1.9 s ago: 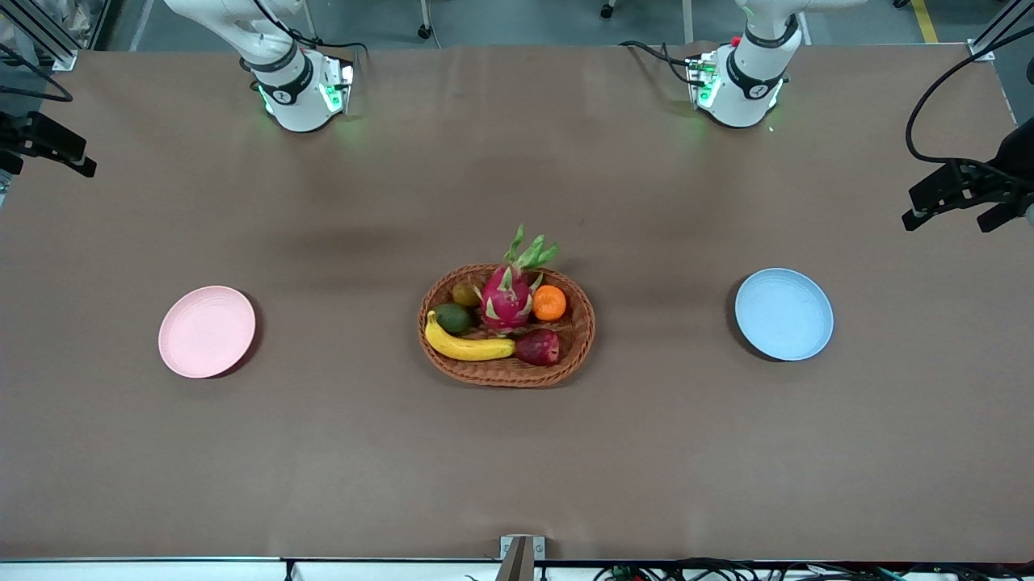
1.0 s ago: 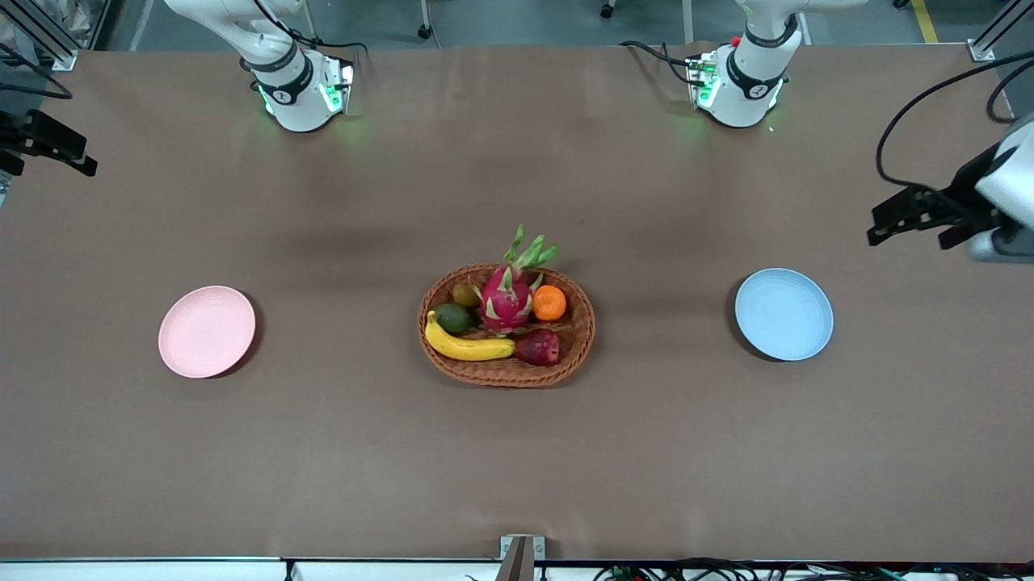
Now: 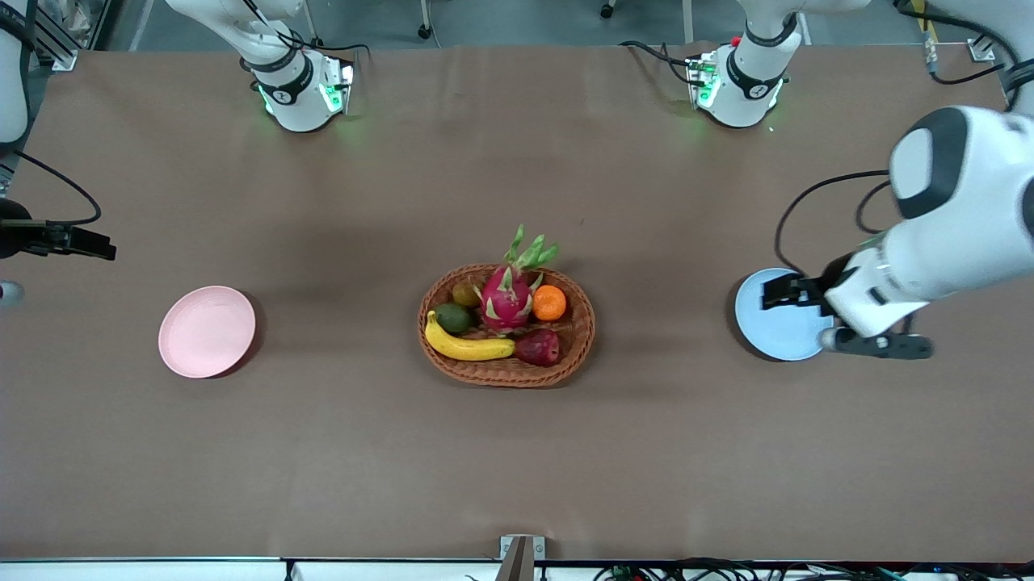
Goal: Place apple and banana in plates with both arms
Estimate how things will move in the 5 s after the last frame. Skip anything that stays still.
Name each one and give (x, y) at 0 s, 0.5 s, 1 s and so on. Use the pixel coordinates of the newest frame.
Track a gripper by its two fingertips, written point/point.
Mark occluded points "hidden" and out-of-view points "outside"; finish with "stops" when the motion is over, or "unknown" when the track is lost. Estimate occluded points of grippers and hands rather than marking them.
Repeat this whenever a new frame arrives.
dark red apple: (538, 347) (538, 347) (538, 347) (538, 347) (538, 347) (538, 347) (538, 347) (542, 337) (642, 327) (706, 324) (767, 322)
robot's left gripper: (763, 305)/(816, 311) (629, 337)/(675, 338) (554, 345)/(596, 341) (532, 343)/(573, 341) (521, 341)/(561, 340) (521, 348)/(559, 347) (521, 350)/(556, 348) (523, 337)/(561, 336) (623, 322)/(665, 322) (763, 310)/(805, 314) (777, 317)/(815, 321)
robot's right gripper: (49, 249)/(111, 253) (135, 259)/(186, 277) (274, 284)/(321, 303) (344, 305)/(388, 322) (382, 313)/(422, 332) (403, 305)/(439, 325) (420, 304)/(451, 321) (419, 314)/(442, 326) (424, 319)/(440, 328) (431, 324)/(436, 327) (419, 330)/(424, 333)

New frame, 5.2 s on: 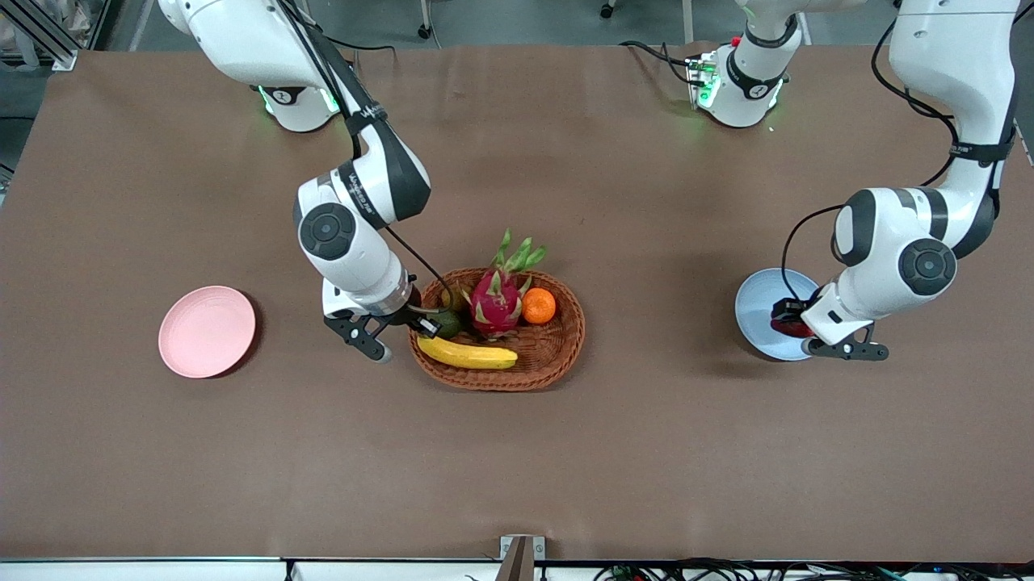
yellow banana: (465, 353) (388, 346) (275, 331) (212, 320) (204, 326) (208, 344) stops
robot's left gripper: (781, 320)/(819, 323) (788, 320)/(825, 323) (784, 321)/(820, 323) (809, 319)/(859, 322) (855, 285)/(913, 287) (915, 254)/(986, 254) (942, 254)/(1016, 251) (931, 242)/(1004, 241) (925, 233)/(996, 232) (927, 226)/(999, 225) (928, 220)/(1000, 219)
robot's right gripper: (422, 328)/(428, 332) (345, 329)/(352, 333) (214, 325)/(220, 326) (158, 316)/(164, 317) (150, 321)/(158, 322) (121, 327)/(157, 329) (94, 321)/(137, 324) (82, 295)/(136, 300) (68, 294)/(125, 298) (72, 275)/(130, 277) (49, 244)/(112, 246)

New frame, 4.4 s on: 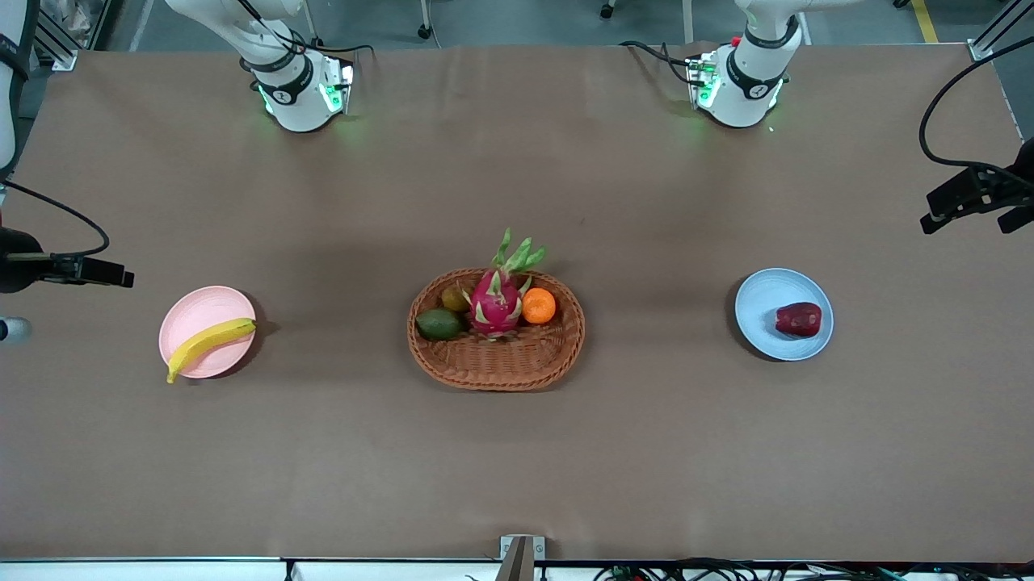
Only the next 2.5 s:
robot's right gripper: (71, 277)/(129, 280) (50, 248)/(113, 250) (44, 205)/(108, 207) (35, 180)/(99, 182) (27, 168)/(93, 169) (28, 169)/(95, 168)

